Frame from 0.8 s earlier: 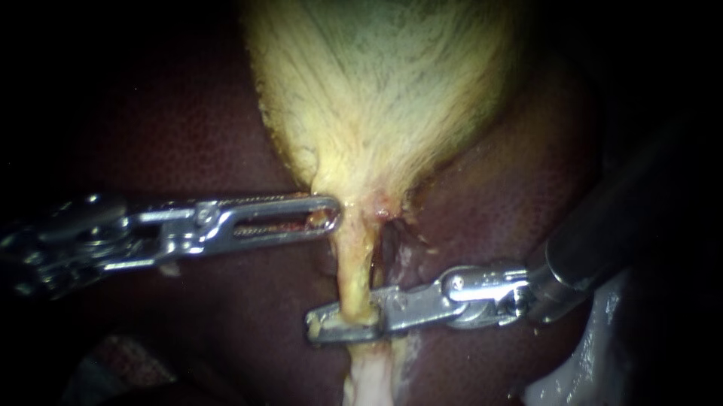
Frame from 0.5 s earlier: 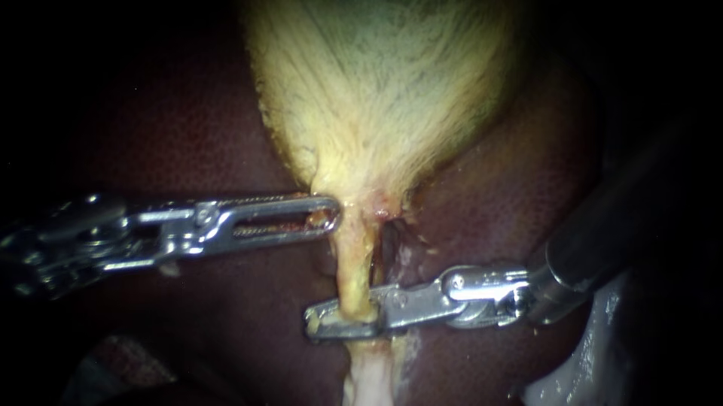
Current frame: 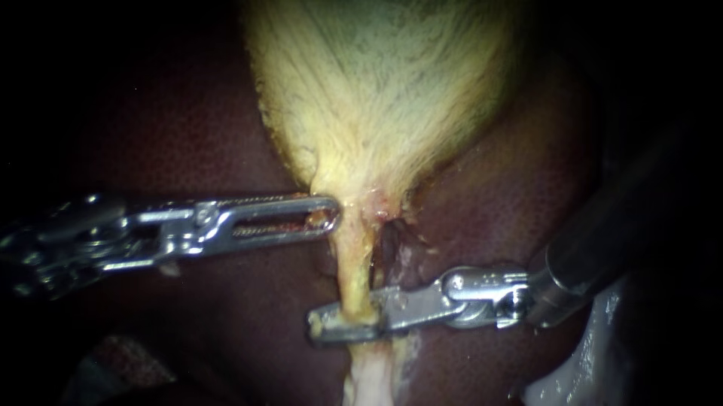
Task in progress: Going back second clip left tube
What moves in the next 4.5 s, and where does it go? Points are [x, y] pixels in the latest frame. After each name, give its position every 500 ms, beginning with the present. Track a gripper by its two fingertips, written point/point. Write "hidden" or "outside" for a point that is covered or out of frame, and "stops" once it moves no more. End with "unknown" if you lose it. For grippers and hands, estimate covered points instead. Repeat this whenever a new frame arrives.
left gripper: [340, 210]/[337, 220] [339, 211]/[336, 221] [340, 213]/[336, 223] [340, 213]/[337, 223] [338, 214]/[334, 224] [334, 213]/[331, 223] [333, 211]/[330, 221] [335, 213]/[331, 223] [342, 216]/[339, 225] [353, 218]/[349, 227]
right gripper: [311, 315]/[312, 338] [321, 294]/[328, 360] [300, 299]/[313, 364] [302, 285]/[313, 350] [336, 277]/[340, 347] [380, 285]/[385, 357] [418, 253]/[428, 325] [437, 224]/[446, 298] stops

